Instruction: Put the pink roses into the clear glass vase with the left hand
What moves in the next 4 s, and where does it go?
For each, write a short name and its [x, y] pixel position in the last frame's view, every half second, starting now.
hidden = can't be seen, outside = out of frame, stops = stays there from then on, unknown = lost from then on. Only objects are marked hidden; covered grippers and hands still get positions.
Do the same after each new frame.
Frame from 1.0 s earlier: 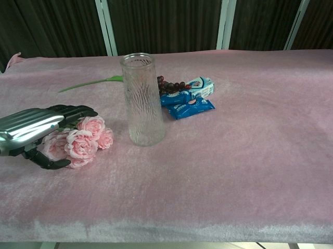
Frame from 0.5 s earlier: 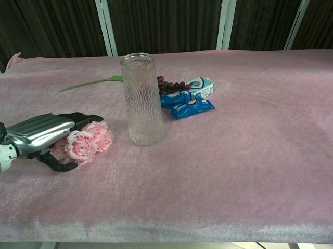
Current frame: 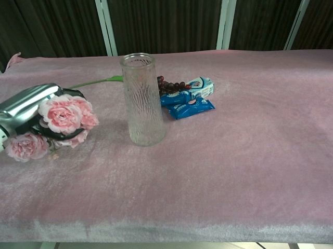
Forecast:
pink rose bouquet: [55, 126] [22, 37] [73, 5] [126, 4] [101, 8] [113, 30] [129, 36] [135, 38] [138, 38]

